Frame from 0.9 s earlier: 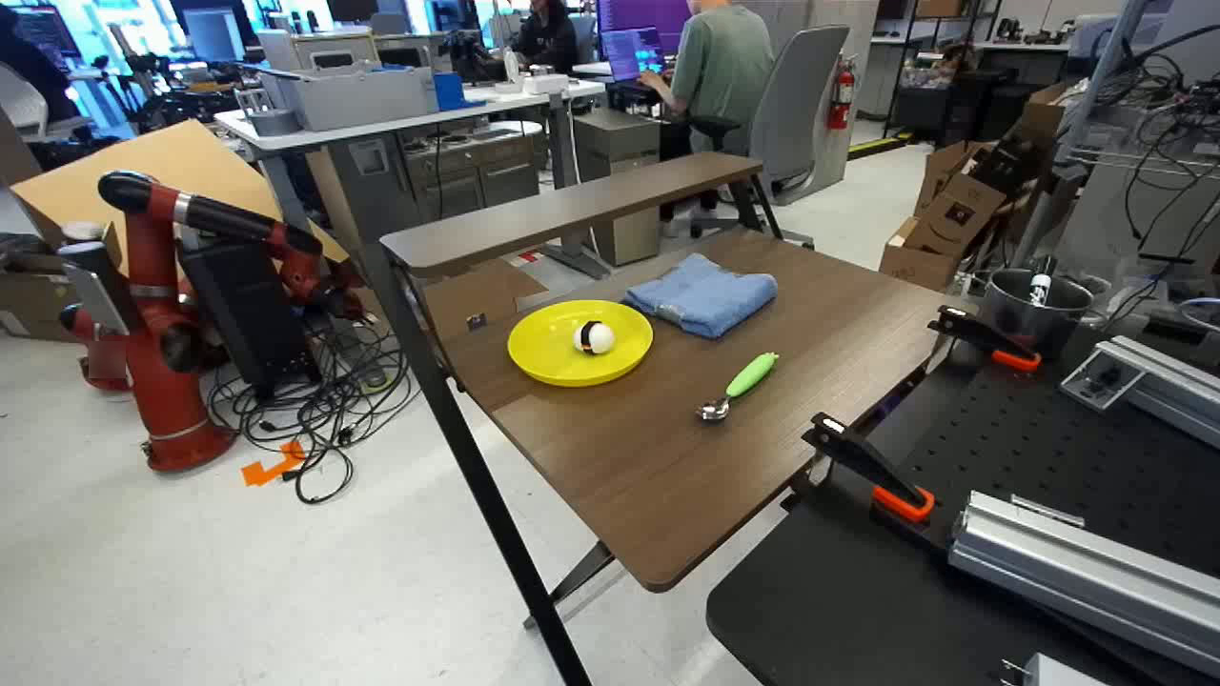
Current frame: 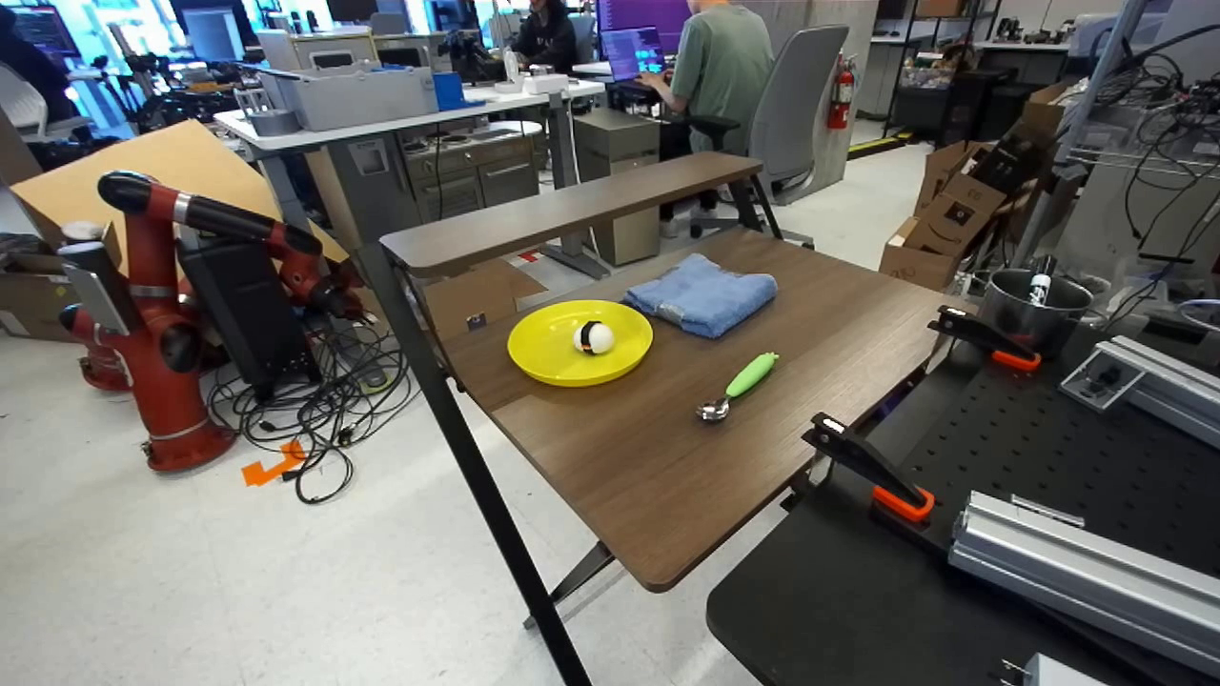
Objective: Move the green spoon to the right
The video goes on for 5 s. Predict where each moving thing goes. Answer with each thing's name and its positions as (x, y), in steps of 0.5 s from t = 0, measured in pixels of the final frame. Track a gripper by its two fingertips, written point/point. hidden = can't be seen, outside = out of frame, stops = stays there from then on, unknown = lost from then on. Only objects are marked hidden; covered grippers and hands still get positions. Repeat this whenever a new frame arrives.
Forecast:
gripper: outside (808, 47)/(747, 58) (786, 77)/(725, 87) (785, 78)/(724, 89) (776, 121)/(720, 136) (783, 210)/(752, 245) (785, 241)/(783, 289) (750, 278)/(772, 326) (725, 303)/(767, 343) (726, 325)/(784, 355) (718, 347)/(781, 373)

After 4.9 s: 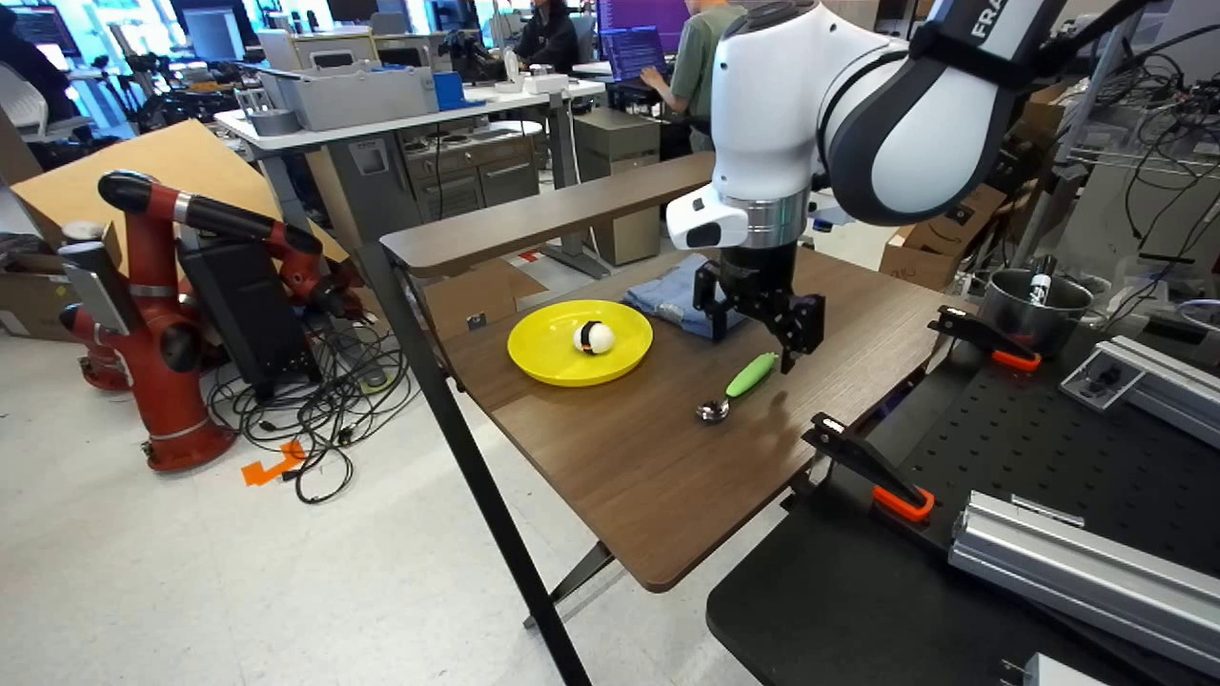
green-handled spoon: (740, 385) (732, 381) (725, 378) (720, 344) (736, 291) (763, 247) (781, 234) (792, 239) (795, 253) stops
gripper: (722, 341)/(785, 367) (722, 366)/(760, 382) (731, 368)/(746, 375) (732, 343)/(745, 350) (753, 293)/(760, 301) (777, 249)/(778, 255) (804, 240)/(798, 245) (803, 245)/(793, 248) (806, 258)/(794, 260) (809, 259)/(781, 266) (816, 244)/(769, 258)

